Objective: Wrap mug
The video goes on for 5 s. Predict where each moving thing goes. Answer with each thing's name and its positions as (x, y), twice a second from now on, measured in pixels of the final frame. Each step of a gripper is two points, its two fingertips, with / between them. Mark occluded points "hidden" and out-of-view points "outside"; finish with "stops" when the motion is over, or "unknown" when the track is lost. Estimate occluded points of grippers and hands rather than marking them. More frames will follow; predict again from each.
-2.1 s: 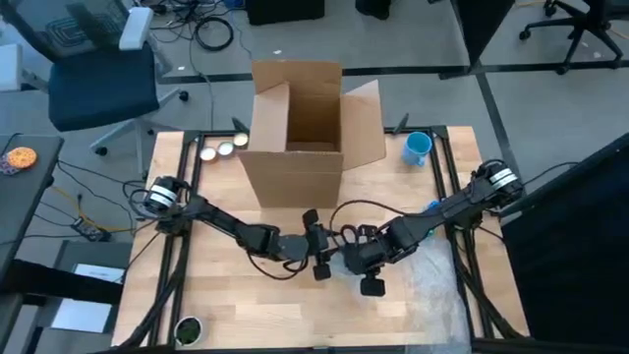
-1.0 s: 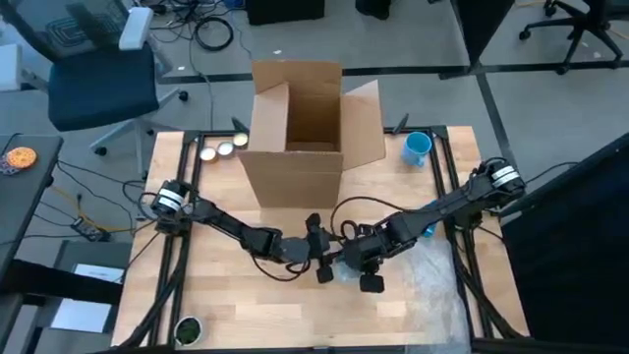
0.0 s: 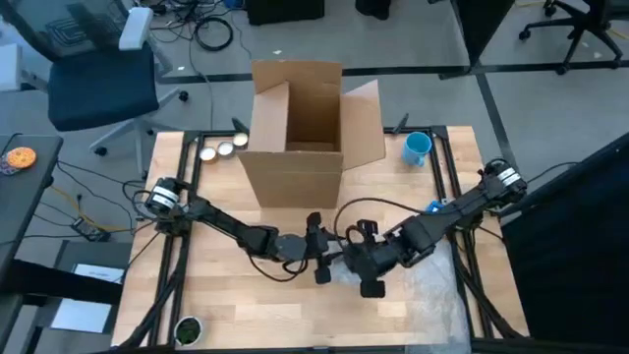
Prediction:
left gripper: (345, 238)/(346, 252) (343, 241)/(345, 255) (335, 241)/(337, 254) (326, 240)/(328, 253) (322, 239)/(324, 251) (324, 239)/(326, 251) (327, 239)/(329, 251) (327, 236)/(330, 248) stops
right gripper: (340, 255)/(341, 261) (352, 266)/(354, 272) (348, 263)/(350, 269) (345, 260)/(347, 266) (343, 261)/(345, 266) (343, 259)/(345, 265) (343, 259)/(345, 265) (343, 259)/(345, 265) (340, 259)/(343, 266) (337, 262)/(341, 271) (333, 257)/(339, 272)

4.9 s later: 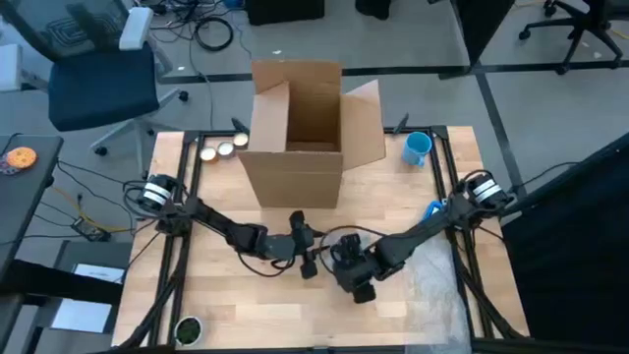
bubble-wrapped mug: (349, 259) (351, 257) (338, 214) (325, 171) (312, 129) (316, 152) (317, 164) (314, 161) (315, 129) (325, 129) (338, 166)
cardboard box: (308, 135) (308, 135) (308, 135) (308, 135) (308, 135) (303, 139) (300, 140) (300, 136) (303, 132) (312, 144) (334, 173)
left gripper: (328, 234)/(331, 246) (318, 231)/(318, 244) (309, 235)/(309, 248) (299, 239)/(300, 252) (290, 243)/(291, 256) (262, 199)/(269, 212) (245, 159)/(255, 170) (243, 125)/(253, 130) (248, 128)/(252, 136) (257, 139)/(259, 148) (267, 149)/(271, 159)
right gripper: (333, 257)/(339, 272) (332, 260)/(336, 269) (327, 214)/(330, 224) (321, 168)/(324, 179) (316, 122)/(317, 134) (317, 145)/(319, 157) (317, 157)/(320, 170) (314, 154)/(317, 167) (314, 126)/(316, 138) (321, 128)/(324, 140) (334, 165)/(338, 175)

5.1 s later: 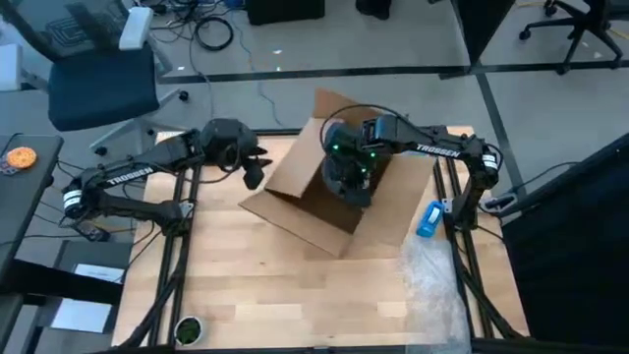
bubble-wrapped mug: (342, 171) (339, 166) (322, 163) (314, 146) (310, 157) (302, 164) (295, 169) (294, 169) (300, 158) (303, 165) (310, 176)
cardboard box: (342, 179) (342, 167) (341, 184) (338, 166) (328, 172) (320, 174) (317, 176) (309, 179) (292, 187) (296, 195) (311, 200)
left gripper: (268, 151)/(273, 161) (277, 166)/(279, 176) (278, 167)/(281, 177) (281, 166)/(283, 179) (278, 152)/(280, 166) (281, 131)/(284, 144) (278, 130)/(283, 143) (268, 150)/(275, 163) (261, 160)/(267, 172) (264, 159)/(270, 170) (269, 169)/(275, 181)
right gripper: (338, 169)/(343, 179) (334, 166)/(337, 178) (313, 169)/(314, 181) (306, 157)/(308, 169) (304, 166)/(306, 178) (299, 174)/(301, 186) (297, 179)/(300, 190) (298, 177)/(301, 189) (305, 165)/(307, 177) (310, 168)/(314, 181) (314, 177)/(318, 190)

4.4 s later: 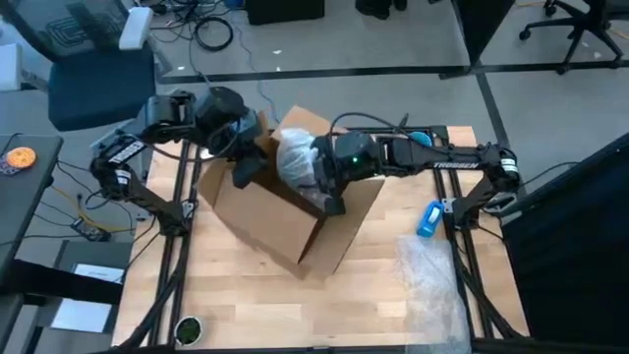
bubble-wrapped mug: (302, 163) (309, 174) (316, 184) (324, 194) (340, 197) (348, 204) (348, 204) (347, 203) (340, 196) (337, 190) (336, 186)
cardboard box: (293, 194) (308, 199) (322, 205) (339, 209) (360, 208) (355, 216) (353, 199) (352, 185) (354, 185) (349, 174) (345, 167)
left gripper: (263, 156)/(269, 168) (268, 167)/(274, 179) (273, 178)/(278, 190) (284, 197)/(289, 207) (299, 244)/(293, 262) (304, 246)/(300, 261) (302, 222)/(300, 232) (301, 203)/(300, 209) (300, 201)/(299, 207) (295, 184)/(294, 191) (277, 150)/(278, 162)
right gripper: (310, 166)/(313, 179) (313, 175)/(317, 188) (317, 184)/(322, 197) (322, 193)/(328, 204) (335, 196)/(340, 206) (340, 205)/(345, 215) (340, 205)/(344, 216) (337, 201)/(342, 215) (334, 183)/(337, 210) (384, 226)/(401, 262) (408, 284)/(421, 322)

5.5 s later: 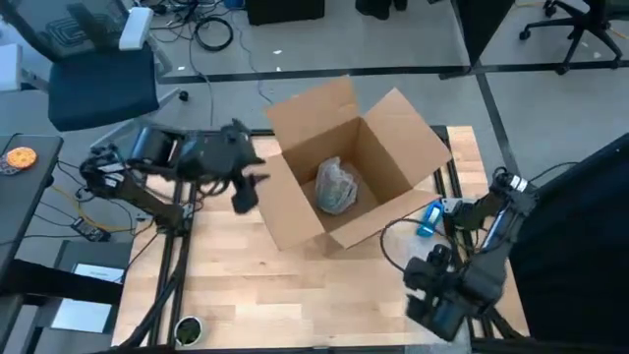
bubble-wrapped mug: (335, 186) (335, 186) (329, 171) (323, 156) (317, 144) stops
cardboard box: (344, 166) (344, 166) (337, 153) (329, 139) (323, 129) stops
left gripper: (266, 161)/(270, 176) (264, 220)/(267, 236) (268, 236)/(271, 251) (271, 253)/(275, 267) (275, 265)/(279, 279) (281, 265)/(285, 279) (286, 265)/(290, 279) stops
right gripper: (406, 284)/(416, 311) (382, 265)/(397, 288) (359, 242)/(362, 263) (335, 220)/(328, 238) (321, 211)/(306, 224) (344, 252)/(338, 260) (368, 290)/(370, 293) outside outside outside outside

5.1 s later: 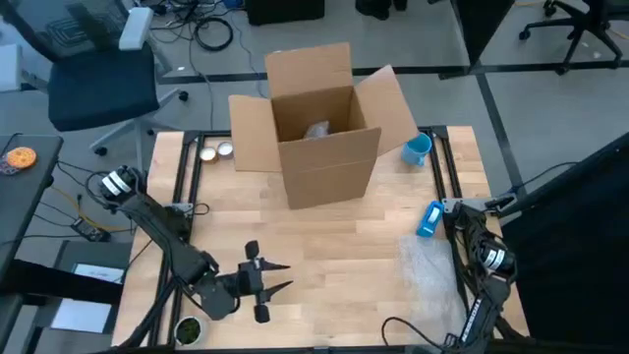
bubble wrap sheet: (434, 294) (434, 294) (434, 294) (423, 294) (379, 292) (344, 289) (354, 283) (368, 278) (367, 275) (366, 272) (365, 278)
left gripper: (291, 266)/(294, 281) (291, 268)/(294, 282) (291, 269)/(294, 283) (291, 269)/(294, 283) (292, 266)/(295, 280) (293, 263)/(296, 278) (300, 253)/(304, 266) (309, 248)/(315, 262) (318, 250)/(326, 265) (326, 253)/(337, 268) (327, 264)/(329, 265)
right gripper: outside outside (366, 333)/(369, 339) (359, 318)/(362, 322) (348, 281)/(349, 285) (351, 266)/(352, 270) (375, 253)/(377, 257) (387, 247)/(389, 251) (387, 251)/(389, 255) (386, 256)/(388, 260) (384, 275)/(386, 279)

